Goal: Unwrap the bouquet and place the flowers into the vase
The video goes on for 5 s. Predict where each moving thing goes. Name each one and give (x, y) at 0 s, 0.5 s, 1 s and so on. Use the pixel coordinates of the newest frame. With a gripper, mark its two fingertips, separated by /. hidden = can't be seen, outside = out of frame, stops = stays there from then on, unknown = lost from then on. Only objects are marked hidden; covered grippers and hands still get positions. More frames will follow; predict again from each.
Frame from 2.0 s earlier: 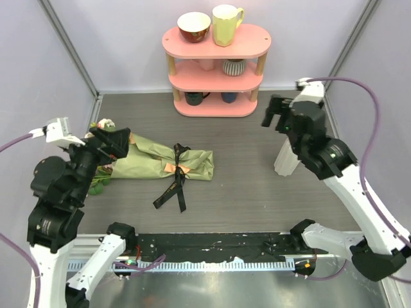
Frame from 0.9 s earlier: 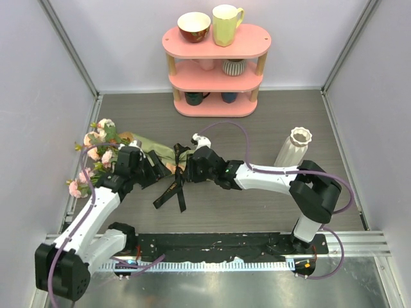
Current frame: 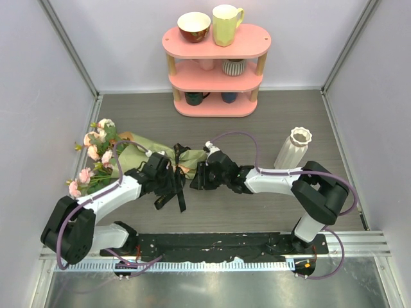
black ribbon: (176, 182) (176, 179) (175, 181) (175, 182) (175, 182) (177, 181) (179, 181) (181, 180) (182, 180) stops
robot's left gripper: (170, 192)/(178, 190) (175, 171)/(175, 171) (175, 150)/(175, 150) (163, 175)/(177, 171) (142, 179)/(153, 173) (140, 181)/(152, 175) (148, 182)/(161, 174) (159, 185)/(167, 181) (172, 192)/(174, 191) (187, 183)/(198, 179) (162, 182)/(177, 176)
robot's right gripper: (191, 186)/(198, 185) (190, 188)/(197, 188) (184, 187)/(191, 186) (183, 178)/(194, 178) (166, 191)/(178, 193) (165, 187)/(174, 189) (185, 176)/(186, 176) (191, 183)/(197, 183) (194, 183)/(202, 182) (201, 179)/(208, 178) (199, 179)/(206, 178)

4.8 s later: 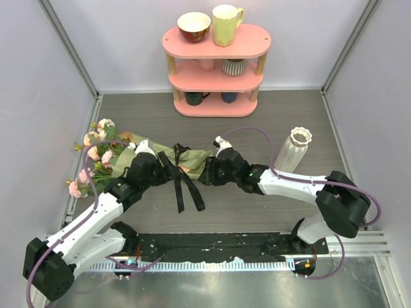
robot's left gripper: (166, 174)/(178, 170) (166, 183)/(178, 180) (175, 182)/(179, 180) (174, 182)/(175, 181) (175, 183)/(176, 183) (168, 186)/(177, 182) (178, 179)/(182, 178) (178, 182)/(179, 182) stops
robot's right gripper: (199, 179)/(207, 179) (196, 172)/(203, 171) (178, 137)/(184, 137) (174, 149)/(182, 148) (175, 151)/(176, 150) (174, 148)/(175, 148) (173, 148)/(173, 148) (169, 146)/(177, 145) (166, 143)/(176, 141) (174, 146)/(176, 145) (178, 141)/(178, 141)

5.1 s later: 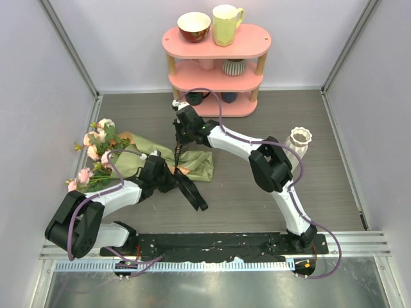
black ribbon: (187, 179) (187, 179) (187, 180) (189, 181) (189, 183) (188, 181) (189, 178) (186, 172) (177, 162) (174, 170) (169, 183)
robot's left gripper: (179, 184)/(180, 183) (179, 184)/(180, 183) (179, 184)/(179, 184) (178, 185)/(179, 185) (178, 188)/(179, 188) (178, 177)/(179, 176) (180, 164)/(180, 164) (174, 134)/(175, 134) (157, 112)/(158, 112) (145, 119)/(146, 119) (118, 170)/(119, 170)
robot's right gripper: (178, 139)/(178, 139) (176, 131)/(177, 131) (186, 144)/(187, 144) (193, 148)/(202, 148) (189, 146)/(197, 145) (184, 167)/(186, 167) (189, 168)/(191, 168) (191, 165)/(192, 165) (190, 164)/(191, 164) (189, 168)/(193, 167) (179, 166)/(185, 164)

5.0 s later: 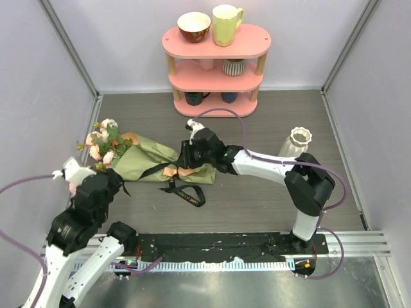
black ribbon: (168, 185) (165, 190) (167, 190) (167, 190) (167, 189) (167, 189) (167, 189) (167, 189) (167, 189) (166, 189) (176, 175)
robot's left gripper: (114, 173)/(114, 172) (106, 176)/(122, 165) (162, 171)/(167, 169) (157, 178)/(164, 176) (157, 165)/(164, 161) (154, 167)/(155, 167) (155, 169)/(155, 169) (151, 173)/(151, 173) (154, 170)/(156, 168) (170, 159)/(171, 159) (168, 166)/(169, 165)
robot's right gripper: (178, 163)/(183, 162) (179, 169)/(183, 169) (187, 168)/(191, 167) (179, 161)/(186, 161) (179, 160)/(183, 161) (180, 160)/(184, 161) (181, 164)/(182, 164) (180, 160)/(181, 160) (181, 152)/(181, 152) (180, 153)/(180, 153) (176, 143)/(176, 143)

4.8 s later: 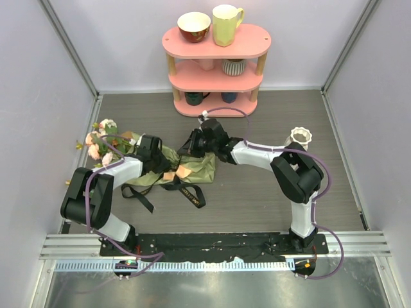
black ribbon: (166, 189) (196, 146) (226, 104) (254, 73) (273, 94) (292, 116) (299, 128) (295, 132) (298, 131) (302, 130) (302, 130)
green and orange wrapping paper: (161, 162) (161, 162) (161, 162) (162, 162) (164, 163) (167, 164) (168, 164) (170, 162) (171, 157) (175, 150) (178, 147)
robot's left gripper: (168, 166)/(169, 165) (168, 165)/(169, 165) (168, 164)/(169, 164) (168, 164)/(169, 164) (168, 164)/(169, 164) (167, 166)/(167, 166) (170, 158)/(172, 156) (151, 152)/(165, 143) (156, 173)/(169, 164) (168, 173)/(180, 164) (161, 160)/(173, 152)
robot's right gripper: (179, 152)/(179, 152) (182, 108)/(183, 108) (219, 35)/(219, 35) outside outside (328, 60)/(328, 60) (313, 107)/(313, 108) (303, 106)/(320, 115) (230, 107)/(246, 105) (211, 170)/(212, 170) (217, 156)/(217, 156)

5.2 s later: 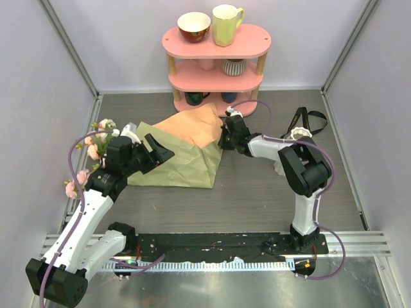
green and orange wrapping paper: (178, 148) (178, 148) (178, 148) (177, 147) (177, 146) (176, 146) (174, 160) (174, 164) (175, 168) (177, 171) (179, 173)
robot's left gripper: (160, 161)/(173, 152) (158, 157)/(172, 149) (159, 156)/(173, 147) (159, 155)/(173, 147) (157, 155)/(171, 147) (150, 142)/(166, 136) (146, 145)/(162, 139) (155, 163)/(172, 154) (166, 181)/(180, 170) (200, 174)/(215, 167) (230, 187)/(247, 183)
robot's right gripper: (219, 144)/(219, 144) (219, 148)/(223, 148) (204, 158)/(214, 158) (201, 156)/(201, 156) (205, 151)/(205, 151) (195, 177)/(201, 175) (206, 199)/(214, 195) (209, 208)/(217, 205) (219, 197)/(230, 192) (231, 172)/(245, 167) (251, 159)/(269, 157)

